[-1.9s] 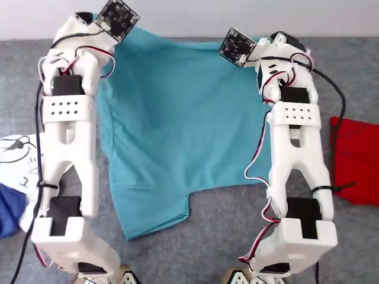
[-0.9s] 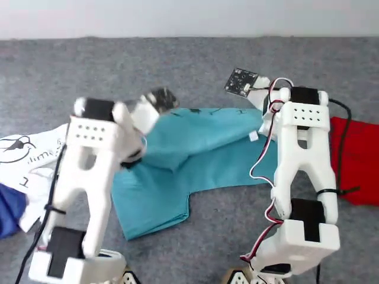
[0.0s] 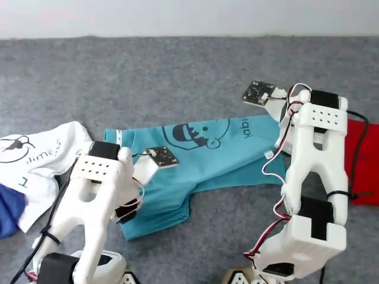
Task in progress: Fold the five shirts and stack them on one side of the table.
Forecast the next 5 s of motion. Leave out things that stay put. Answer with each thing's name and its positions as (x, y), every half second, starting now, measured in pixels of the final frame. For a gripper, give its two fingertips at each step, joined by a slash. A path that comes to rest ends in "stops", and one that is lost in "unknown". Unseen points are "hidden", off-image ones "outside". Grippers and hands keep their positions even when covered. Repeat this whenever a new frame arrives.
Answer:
left gripper: (120, 222)/(124, 223) (118, 208)/(129, 212) (96, 159)/(104, 160) (107, 153)/(116, 154) (100, 133)/(109, 134) (102, 134)/(111, 137) (108, 147)/(119, 150) (110, 149)/(115, 151) (109, 144)/(114, 146) (107, 138)/(115, 141) (96, 127)/(106, 130)
right gripper: (289, 154)/(293, 153) (296, 155)/(306, 151) (274, 150)/(284, 147) (274, 161)/(283, 157) (274, 163)/(283, 159) (274, 163)/(283, 159) (274, 163)/(283, 159) (274, 163)/(283, 159) (274, 163)/(283, 159) (274, 163)/(283, 159) (267, 163)/(277, 159)

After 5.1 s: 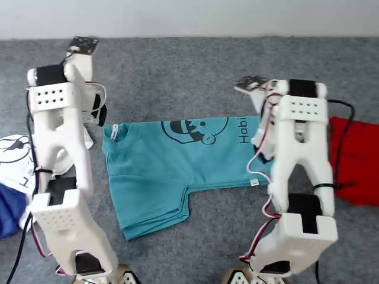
teal printed T-shirt: (183, 165) (183, 165) (183, 165) (183, 165) (185, 164) (188, 162) (191, 159) stops
left gripper: (91, 124)/(101, 126) (39, 146)/(48, 146) outside outside outside outside outside outside outside outside outside
right gripper: (264, 163)/(274, 159) (224, 179)/(233, 174) (177, 215)/(183, 207) (156, 235)/(159, 226) (153, 223)/(155, 215) (148, 203)/(150, 198) (150, 178)/(152, 175) (159, 163)/(163, 159) (154, 161)/(161, 155) (143, 168)/(149, 162) (170, 148)/(177, 143)

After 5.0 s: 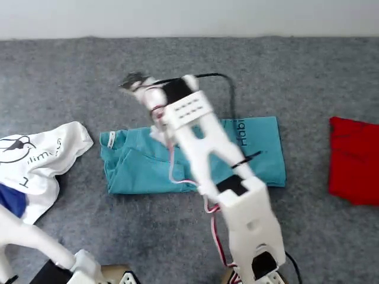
teal printed T-shirt: (194, 157) (194, 157) (194, 157) (198, 157) (204, 156) (212, 154) (197, 154) (186, 156) (184, 157) stops
left gripper: outside (1, 191)/(7, 187) (5, 188)/(12, 184) (6, 187)/(14, 182) stops
right gripper: (170, 148)/(177, 143) (242, 142)/(264, 141) (245, 153)/(275, 152) (254, 157)/(280, 157) (256, 150)/(273, 150) (252, 139)/(260, 138) (202, 147)/(207, 144) (166, 156)/(172, 151) (169, 153)/(180, 145) (181, 157)/(191, 150) (152, 168)/(160, 160)

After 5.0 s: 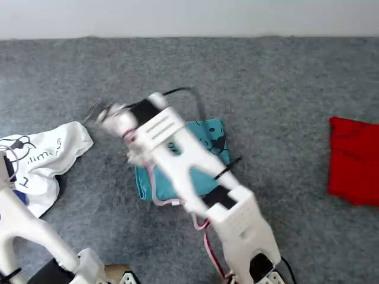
teal printed T-shirt: (182, 159) (184, 159) (188, 156) (188, 156) (188, 157) (188, 157) (188, 157) (188, 157) (193, 158) (218, 162) (231, 157)
left gripper: (7, 186)/(15, 181) (7, 186)/(15, 181) (7, 186)/(15, 181) (6, 186)/(14, 181) (6, 185)/(14, 181) (6, 185)/(13, 180) (5, 183)/(12, 178) (5, 183)/(12, 178) (7, 183)/(14, 176) (16, 178)/(23, 170) (22, 177)/(28, 169)
right gripper: (152, 168)/(160, 160) (220, 149)/(230, 144) (217, 124)/(227, 120) (207, 141)/(218, 136) (217, 164)/(229, 158) (226, 180)/(240, 174) (227, 174)/(246, 168) (209, 183)/(234, 173) (216, 183)/(233, 175) (250, 177)/(262, 174) (260, 164)/(271, 162)

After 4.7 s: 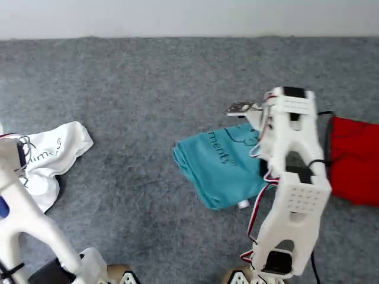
teal printed T-shirt: (228, 163) (233, 153) (237, 142) (237, 141) (235, 142) (234, 142) (234, 142) (234, 142) (248, 141) (272, 139) (296, 137)
left gripper: (20, 176)/(26, 168) (23, 178)/(29, 170) (27, 180)/(33, 172) (31, 183)/(36, 176) (35, 187)/(40, 181) stops
right gripper: (264, 175)/(274, 174) (258, 156)/(270, 155) (253, 137)/(266, 135) (239, 139)/(255, 135) (223, 146)/(243, 140) (222, 149)/(244, 143) (230, 149)/(255, 145) (238, 150)/(265, 147) (256, 144)/(279, 143) (280, 136)/(296, 136) (304, 127)/(313, 128)

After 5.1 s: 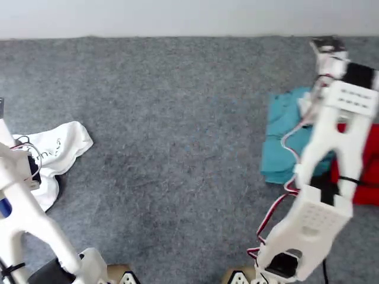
teal printed T-shirt: (301, 136) (353, 141) (357, 150) (358, 152) (355, 153) stops
white printed T-shirt: (37, 164) (37, 164) (37, 164) (37, 164) (37, 164) (37, 164) (37, 164) (37, 164) (37, 164) (40, 160) (45, 152)
dark blue shirt: (9, 209) (9, 209) (9, 209) (9, 209) (9, 209) (9, 209) (9, 209) (9, 209) (9, 209) (21, 206) (40, 201)
left gripper: (36, 188)/(41, 182) (37, 188)/(41, 182) (37, 188)/(41, 182) (37, 188)/(41, 182) (37, 188)/(41, 182) (37, 188)/(41, 182) (41, 190)/(47, 183) (47, 193)/(56, 184) (54, 196)/(65, 186) (72, 179)/(82, 170) (97, 147)/(103, 142)
right gripper: (309, 125)/(316, 127) (362, 135)/(368, 138) outside outside (351, 169)/(370, 177) outside outside outside outside outside outside

